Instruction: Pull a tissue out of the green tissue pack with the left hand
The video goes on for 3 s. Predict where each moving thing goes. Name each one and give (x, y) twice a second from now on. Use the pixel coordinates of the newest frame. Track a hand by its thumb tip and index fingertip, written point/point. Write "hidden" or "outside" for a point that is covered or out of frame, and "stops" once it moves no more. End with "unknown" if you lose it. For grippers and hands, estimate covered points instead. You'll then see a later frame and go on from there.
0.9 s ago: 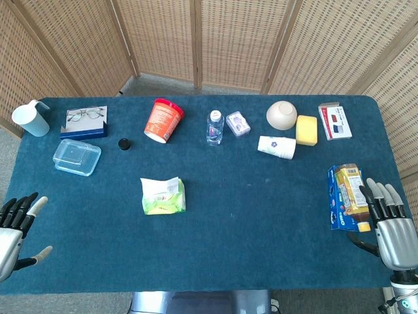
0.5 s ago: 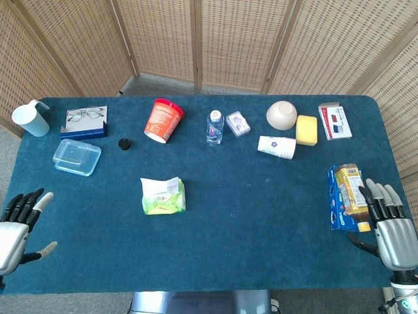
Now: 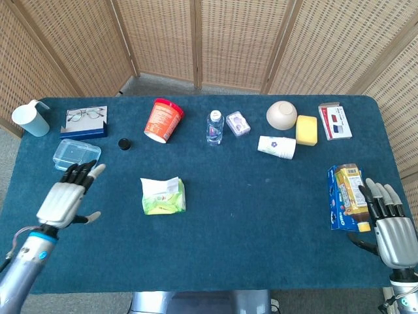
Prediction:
green tissue pack: (164, 197) (164, 197) (164, 196) (162, 193) (157, 192) stops
white tissue: (160, 187) (160, 187) (161, 187) (160, 187) (149, 182) (125, 184) (98, 215)
left robot hand: (99, 213)/(104, 166) (142, 206)/(156, 165) (150, 197)/(162, 170) (146, 192)/(151, 184) (132, 191)/(136, 180) (100, 203)/(105, 189) (71, 235)/(77, 220)

